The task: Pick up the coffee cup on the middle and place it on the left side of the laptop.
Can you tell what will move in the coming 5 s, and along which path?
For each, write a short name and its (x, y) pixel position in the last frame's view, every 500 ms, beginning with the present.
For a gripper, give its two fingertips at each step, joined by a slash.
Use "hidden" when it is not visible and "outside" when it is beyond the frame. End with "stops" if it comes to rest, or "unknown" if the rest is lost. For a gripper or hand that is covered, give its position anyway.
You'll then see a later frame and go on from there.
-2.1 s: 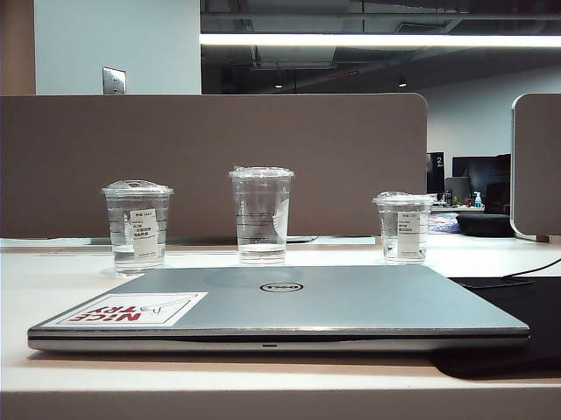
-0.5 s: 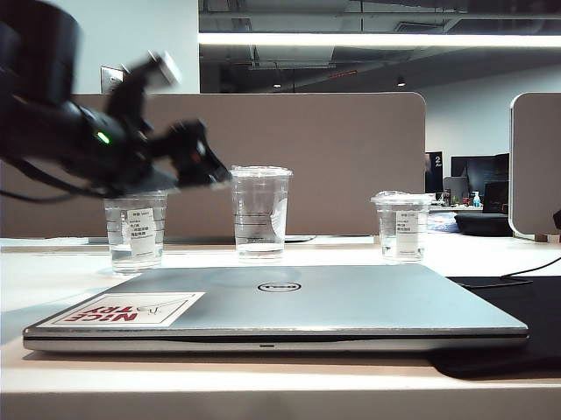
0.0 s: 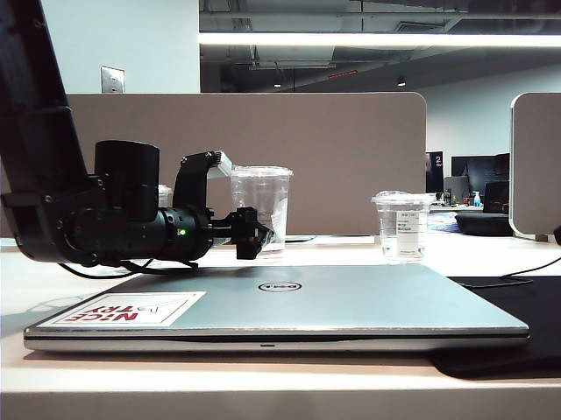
tall clear plastic lidded cup: (261, 214) (261, 214) (270, 215) (272, 215) (270, 202) (196, 160) (88, 208) (56, 218) (45, 227) stops
robot's left gripper: (232, 235)/(274, 235) (249, 229)/(289, 230) (261, 235)/(296, 237) (264, 234)/(290, 236) (266, 221)/(292, 222) (193, 177)/(222, 176) (71, 230)/(113, 233) (38, 250)/(76, 248) (35, 245)/(81, 242) outside/(41, 227) outside/(14, 129)
robot's right gripper: (558, 235)/(558, 235) (559, 249)/(559, 249) (559, 249)/(559, 249) (559, 249)/(559, 249) (559, 249)/(559, 249) (559, 249)/(559, 249) (559, 249)/(559, 249) (559, 249)/(559, 249) (559, 249)/(559, 249) (557, 238)/(557, 238) (498, 217)/(498, 217)

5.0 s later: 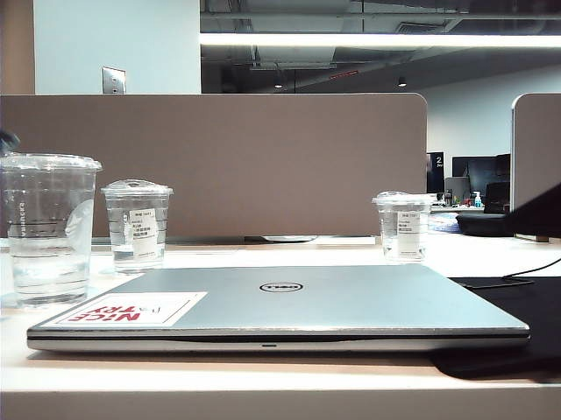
robot's left gripper: outside/(20, 141) outside outside outside outside outside outside stops
robot's right gripper: (503, 221)/(503, 221) outside outside outside outside outside outside outside outside outside outside

